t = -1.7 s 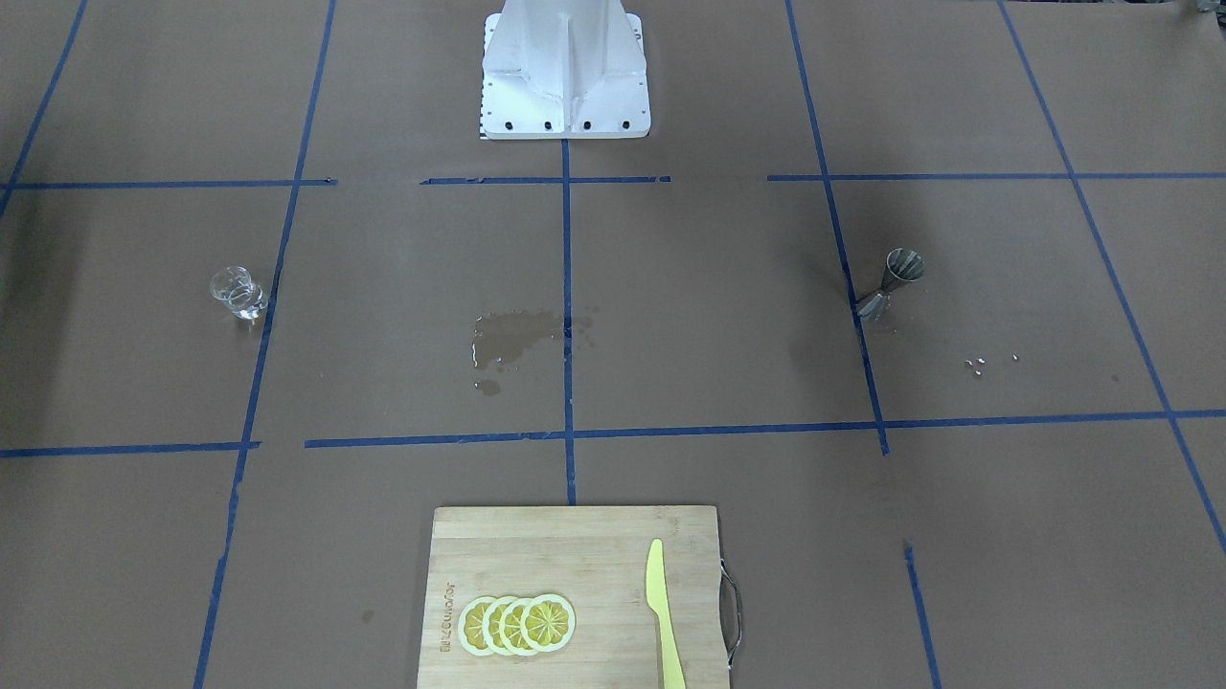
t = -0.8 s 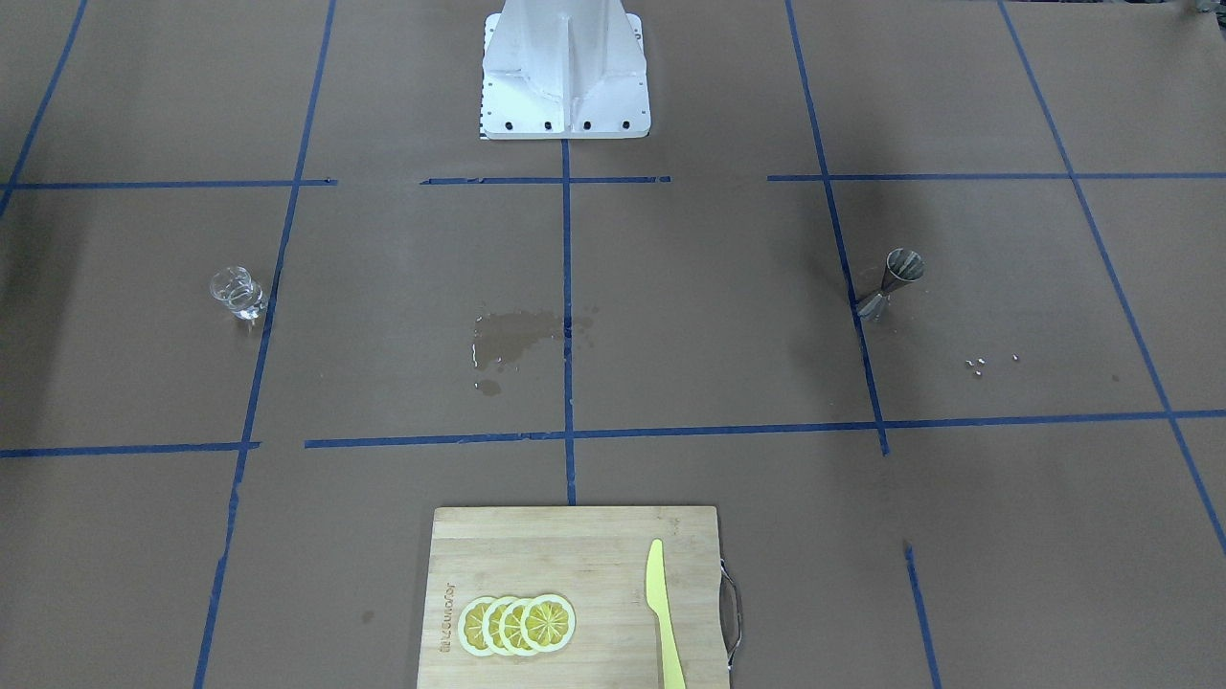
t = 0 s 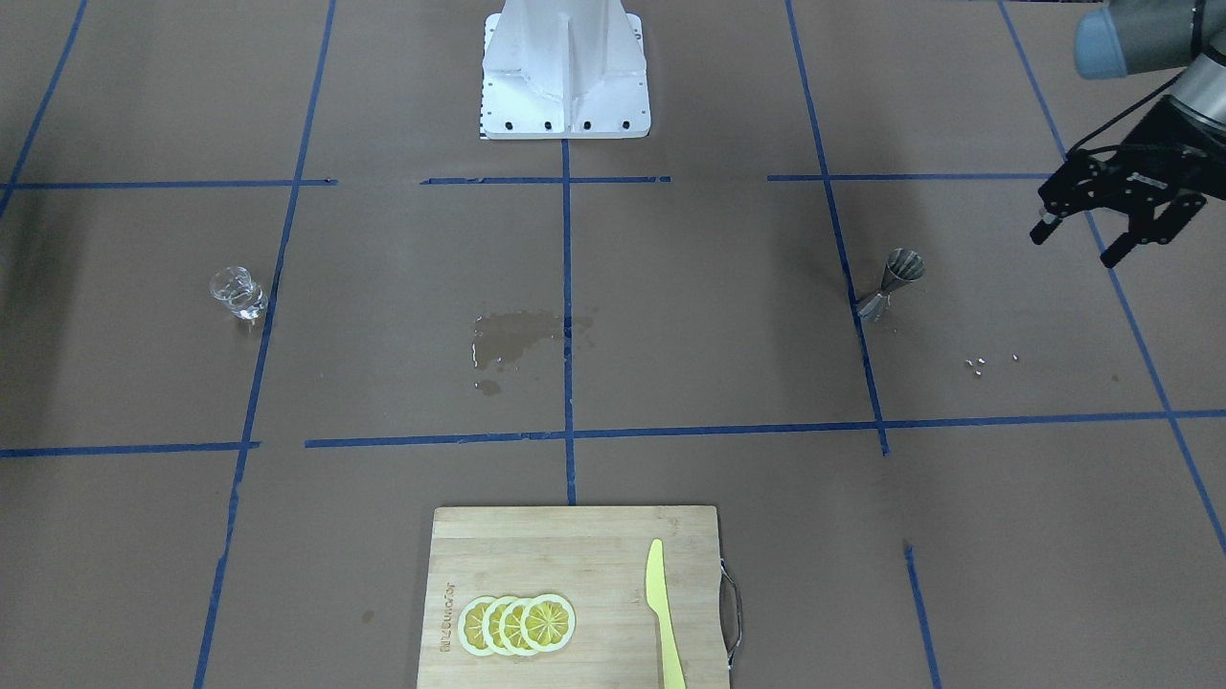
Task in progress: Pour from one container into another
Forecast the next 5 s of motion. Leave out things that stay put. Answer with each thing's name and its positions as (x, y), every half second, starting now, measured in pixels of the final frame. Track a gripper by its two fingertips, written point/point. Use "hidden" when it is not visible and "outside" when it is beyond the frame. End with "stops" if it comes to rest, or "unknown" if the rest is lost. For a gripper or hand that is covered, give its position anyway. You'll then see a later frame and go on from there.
robot's left gripper: (1104, 264)/(1037, 242) (1014, 210)/(954, 187) (968, 216)/(906, 205) (938, 212)/(873, 207) (938, 220)/(874, 219) (918, 247)/(857, 248) (905, 266)/(847, 268) (907, 278)/(851, 282) (923, 290)/(870, 296) (916, 294)/(869, 298) (906, 298)/(871, 301)

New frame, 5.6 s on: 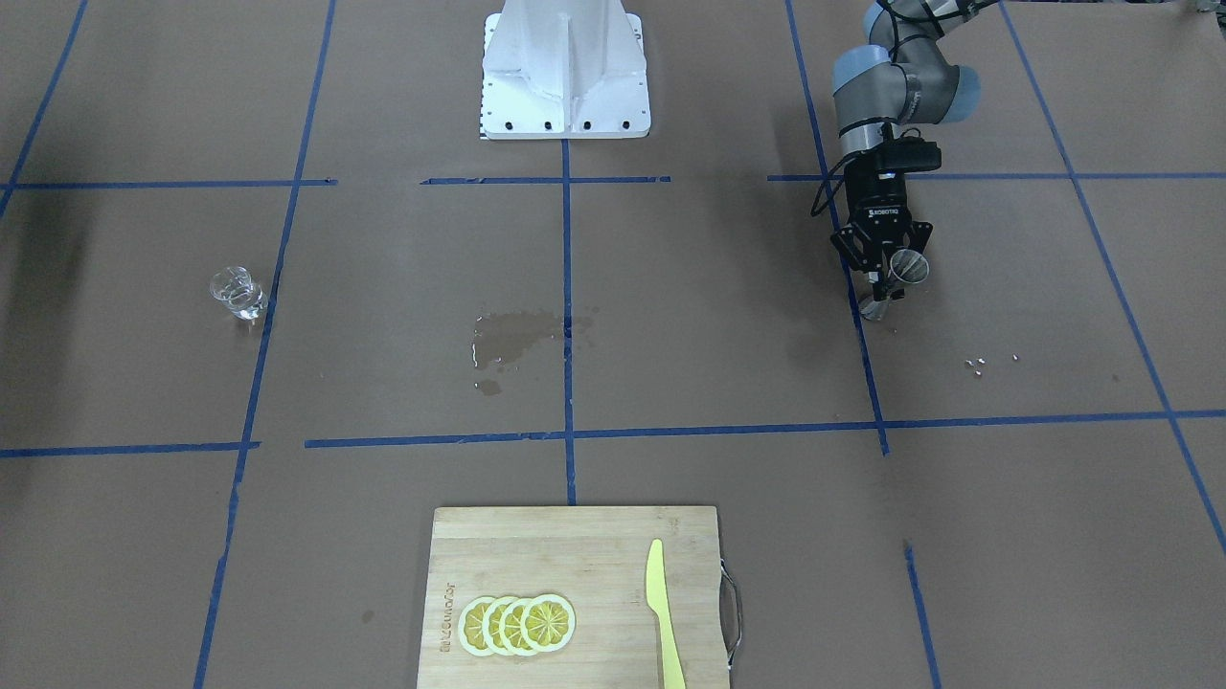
steel jigger: (893, 285) (888, 279) (869, 272) (821, 261) (783, 254) (766, 253) (750, 252) (737, 250) stops
robot's left gripper: (897, 301)/(883, 302) (899, 298)/(885, 299) (873, 292)/(859, 292) (823, 287)/(809, 285) (776, 272)/(760, 270) (757, 273)/(741, 271) (745, 273)/(729, 270) (741, 272)/(725, 270) stops
robot's right gripper: outside outside outside (85, 275)/(11, 307) (147, 285)/(71, 309) (194, 270)/(116, 283) (257, 238)/(184, 249) (266, 239)/(194, 246) (272, 260)/(200, 265) (282, 270)/(211, 274) (279, 279)/(208, 282)

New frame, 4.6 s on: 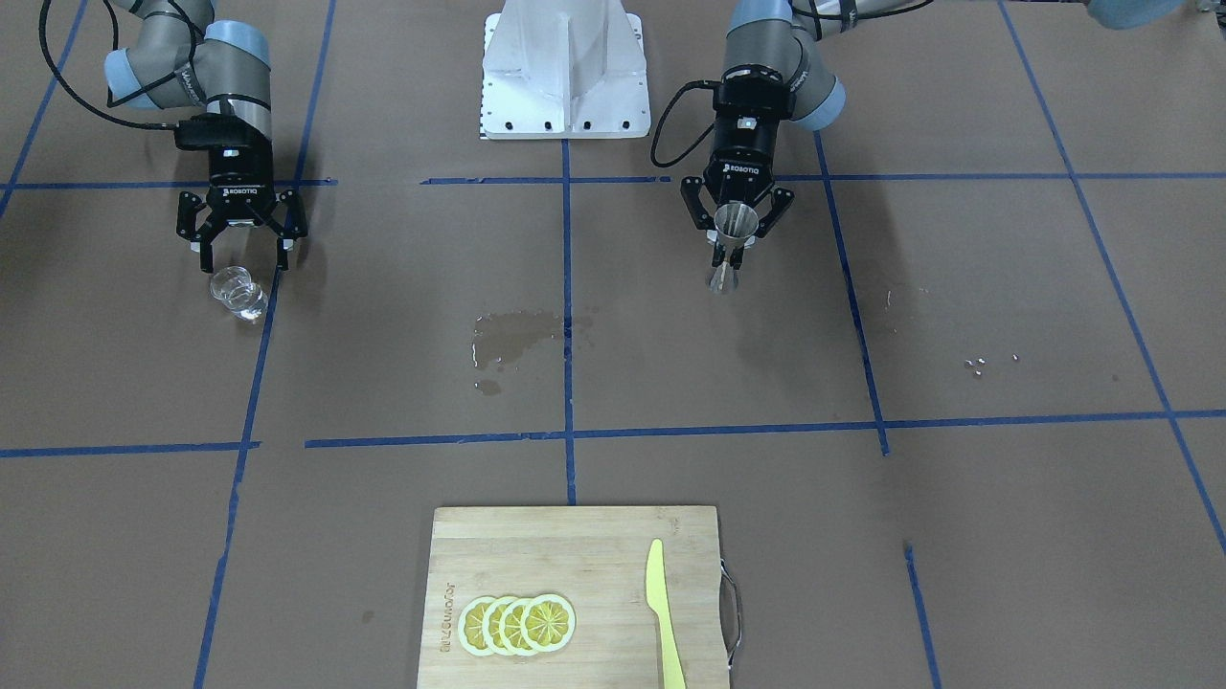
steel jigger: (730, 247) (730, 247) (730, 247) (730, 247) (730, 247) (728, 248) (702, 249) (641, 250) (593, 253) (563, 258) (547, 256)
small clear glass cup: (239, 295) (239, 295) (239, 295) (239, 295) (239, 295) (248, 286) (281, 269) (345, 243) (398, 218) (436, 197) (458, 199)
robot's left gripper: (735, 268)/(719, 266) (735, 269)/(719, 266) (735, 269)/(719, 266) (735, 268)/(719, 266) (735, 268)/(718, 266) (734, 268)/(718, 266) (720, 266)/(703, 264) (658, 264)/(642, 261) (593, 281)/(578, 275) (564, 280)/(551, 273) (536, 273)/(523, 266)
robot's right gripper: (282, 272)/(211, 276) (277, 281)/(206, 284) (283, 290)/(212, 293) (283, 301)/(215, 303) (276, 306)/(218, 308) (271, 309)/(233, 310) (296, 280)/(254, 285) (373, 248)/(329, 257) (439, 213)/(395, 225) (472, 196)/(425, 207) (512, 195)/(466, 202)

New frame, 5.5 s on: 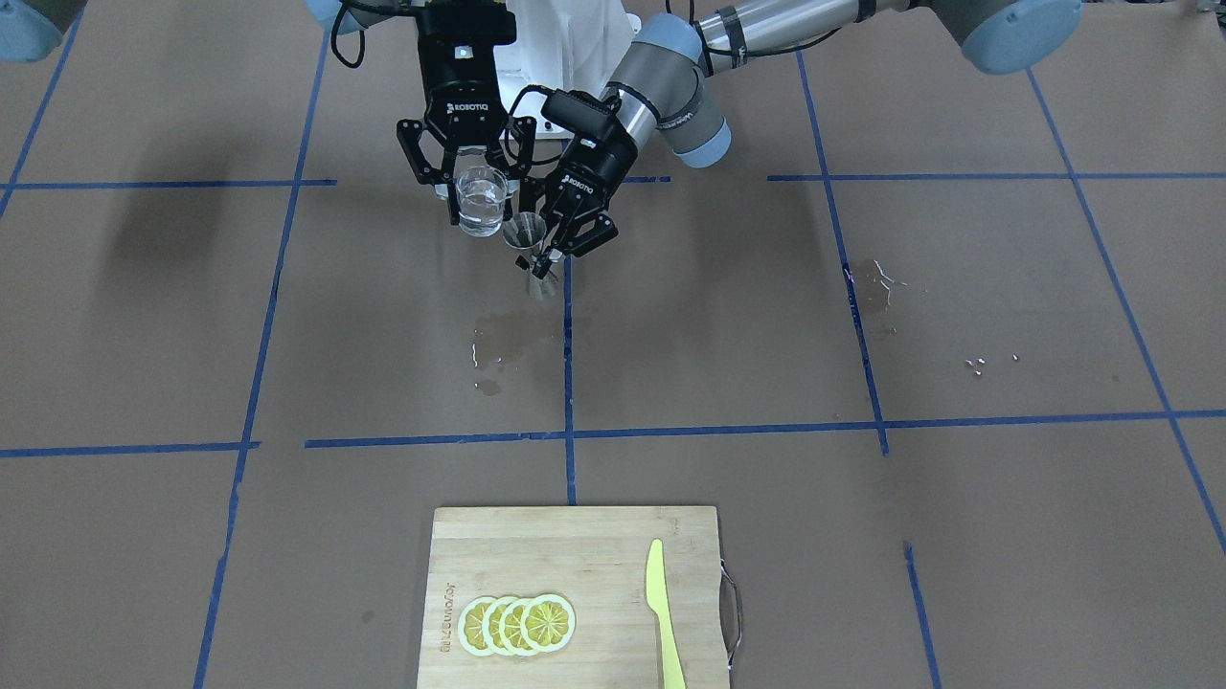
robot's right gripper: (511, 200)/(465, 204) (509, 191)/(463, 190) (501, 193)/(459, 188) (495, 197)/(457, 190) (493, 199)/(458, 190) (487, 202)/(455, 192) stops

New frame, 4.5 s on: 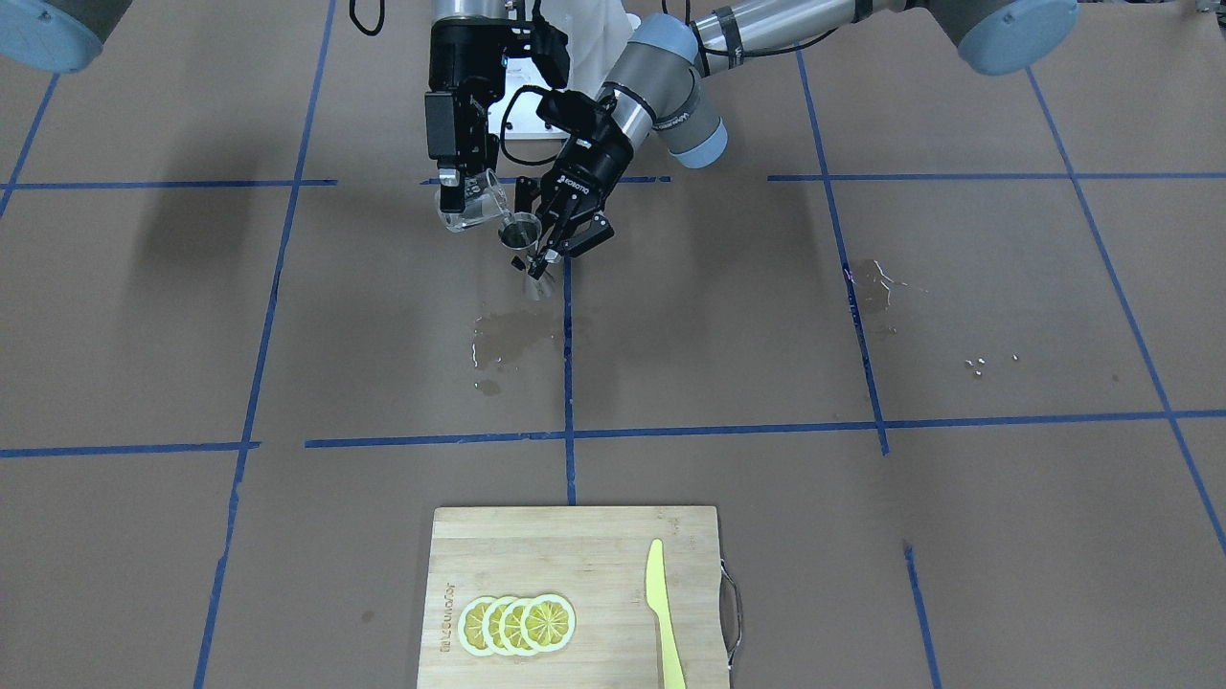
steel jigger: (529, 255) (531, 255) (553, 256) (632, 257) (767, 248) (903, 240) (925, 258) (923, 268) (905, 273) (893, 276) (894, 276)
small clear glass cup: (473, 201) (467, 201) (436, 206) (358, 224) (307, 246) (257, 267) (260, 265) (265, 263) stops
robot's left gripper: (530, 277)/(518, 270) (530, 276)/(517, 269) (547, 279)/(534, 272) (629, 285)/(615, 279) (757, 269)/(741, 264) (905, 259)/(889, 254) (948, 280)/(932, 277) (922, 291)/(906, 288) (895, 293)/(881, 290) stops
robot's right gripper: (475, 205)/(458, 192) (481, 206)/(451, 195) (472, 206)/(426, 204) (365, 235)/(318, 239) (292, 271)/(247, 276) (283, 283)/(239, 287) (289, 281)/(245, 286) (294, 278)/(250, 283) stops

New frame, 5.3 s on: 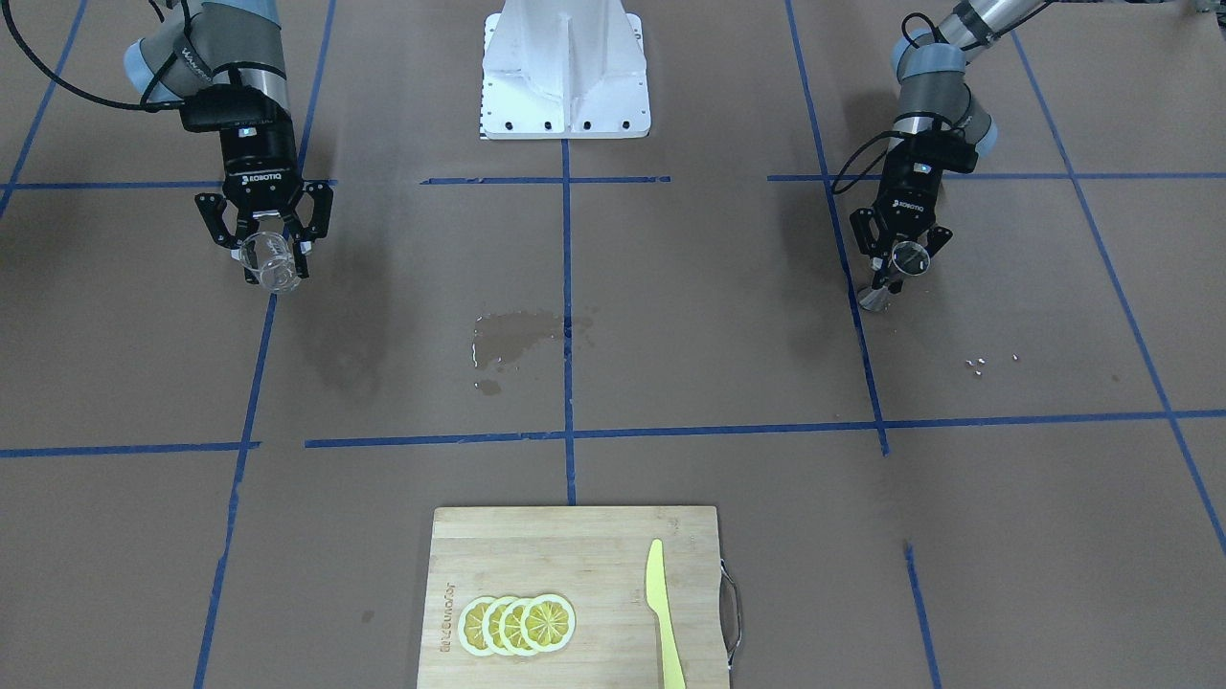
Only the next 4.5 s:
small clear glass cup: (274, 258) (281, 257) (283, 256) (284, 257) (283, 259) (281, 262) (273, 269) (255, 282) (238, 295) (245, 295)
robot's left gripper: (892, 294)/(879, 290) (893, 294)/(879, 291) (899, 294)/(877, 289) (921, 291)/(862, 277) (924, 284)/(862, 267) (938, 248)/(878, 225) (987, 244)/(929, 219) (1076, 260)/(1015, 232) (1116, 264)/(1053, 234) (1119, 266)/(1056, 237)
robot's right gripper: (302, 272)/(258, 278) (310, 270)/(266, 277) (312, 270)/(268, 277) (313, 270)/(269, 277) (314, 270)/(270, 277) (315, 271)/(271, 278) (305, 285)/(261, 290) (275, 310)/(236, 315) (260, 316)/(223, 323) (272, 310)/(235, 316)

